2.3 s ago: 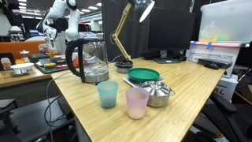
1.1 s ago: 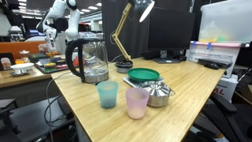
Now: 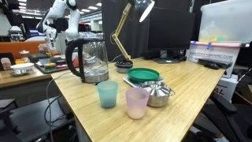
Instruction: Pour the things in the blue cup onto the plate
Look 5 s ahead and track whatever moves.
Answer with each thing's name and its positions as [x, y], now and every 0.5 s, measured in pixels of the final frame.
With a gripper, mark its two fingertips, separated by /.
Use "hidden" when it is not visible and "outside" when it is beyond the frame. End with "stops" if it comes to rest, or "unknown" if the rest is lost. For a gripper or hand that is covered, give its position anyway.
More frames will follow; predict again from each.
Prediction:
black robot gripper: outside outside outside [22, 13]/[27, 11] [28, 5]/[34, 3] [38, 3]/[44, 2] [58, 5]/[67, 4] [61, 11]/[70, 10] [69, 20]/[78, 18] [92, 49]/[102, 42] [100, 57]/[109, 50]

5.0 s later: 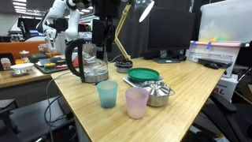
translucent blue cup: [108, 95] [108, 95] [108, 95] [108, 94] [109, 93] [110, 93] [111, 91] [110, 84] [104, 66] [102, 47] [102, 47]
black robot gripper: [100, 57]/[109, 50] [102, 67]/[111, 60] [99, 84]/[108, 76] [100, 92]/[109, 83] [105, 93]/[113, 84] [106, 94]/[114, 85] [107, 93]/[115, 85] [106, 85]/[114, 77] [101, 65]/[110, 58] [100, 43]/[109, 38] [101, 43]/[109, 38]

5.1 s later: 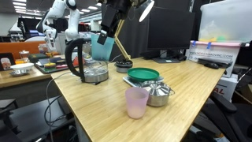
translucent blue cup: [102, 47] [100, 44] [94, 27] [87, 22] [89, 23] [91, 25] [96, 21] [101, 10] [104, 4] [105, 4] [108, 6]
black robot gripper: [101, 43]/[109, 39] [100, 40]/[108, 36] [96, 22]/[103, 21] [91, 16]/[98, 15] [92, 16]/[99, 16] [94, 19]/[102, 18] [99, 14]/[106, 13] outside outside outside outside

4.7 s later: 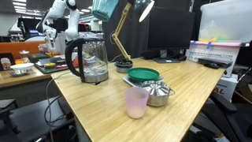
translucent blue cup: [105, 4] [111, 8] [120, 8] [121, 8] [121, 9] [122, 13] [125, 17] [129, 24] [133, 26] [133, 24] [133, 23]
black robot gripper: outside [118, 0]/[113, 0] [127, 0]/[119, 0] [129, 1]/[119, 0] [128, 2]/[119, 1] [127, 5]/[122, 3] [128, 10]/[126, 7] [130, 16]/[132, 13] [132, 19]/[139, 17] [131, 16]/[141, 17] [130, 14]/[143, 17]

